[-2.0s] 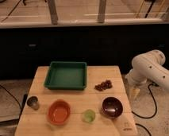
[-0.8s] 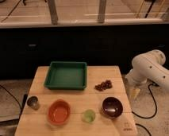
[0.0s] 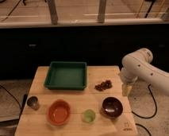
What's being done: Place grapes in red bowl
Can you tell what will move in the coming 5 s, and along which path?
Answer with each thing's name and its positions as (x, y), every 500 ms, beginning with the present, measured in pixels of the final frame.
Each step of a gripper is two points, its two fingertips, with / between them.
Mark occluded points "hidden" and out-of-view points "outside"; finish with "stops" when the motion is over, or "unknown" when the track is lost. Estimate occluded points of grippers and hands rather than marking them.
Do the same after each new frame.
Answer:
robot's right gripper: (125, 95)/(120, 77) (122, 94)/(117, 76) (119, 92)/(114, 75) (117, 91)/(111, 75) (114, 90)/(108, 74) (113, 91)/(107, 75) (112, 91)/(105, 75) (111, 91)/(104, 76) (110, 92)/(103, 77) (109, 93)/(102, 79) (108, 94)/(102, 80)

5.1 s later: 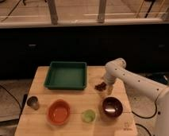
bunch of dark red grapes: (104, 86) (104, 86) (104, 87) (104, 88) (105, 90) (107, 89) (108, 86) (103, 84) (98, 83) (94, 84) (91, 86)
robot's right gripper: (108, 95)/(102, 80) (108, 95)/(101, 81) (108, 95)/(102, 82) (106, 92)/(103, 87) (105, 89)/(105, 88) (107, 86)/(106, 85) (107, 83)/(106, 82) (104, 82)/(104, 81) (100, 81)/(99, 80) (95, 83)/(94, 82) (91, 85)/(90, 84)

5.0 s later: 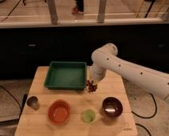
bunch of dark red grapes: (91, 86) (83, 90) (80, 94) (75, 97) (70, 101) (67, 105) (67, 106) (66, 107) (65, 107) stops
robot's right gripper: (91, 85)/(90, 84) (84, 88)/(83, 88) (75, 92)/(74, 91) (71, 97)/(70, 96) (68, 100)/(67, 100) (65, 102)/(64, 102) (65, 105)/(63, 104) (64, 105)/(62, 105) (63, 106)/(62, 106) (62, 106)/(61, 106) (62, 107)/(61, 106)

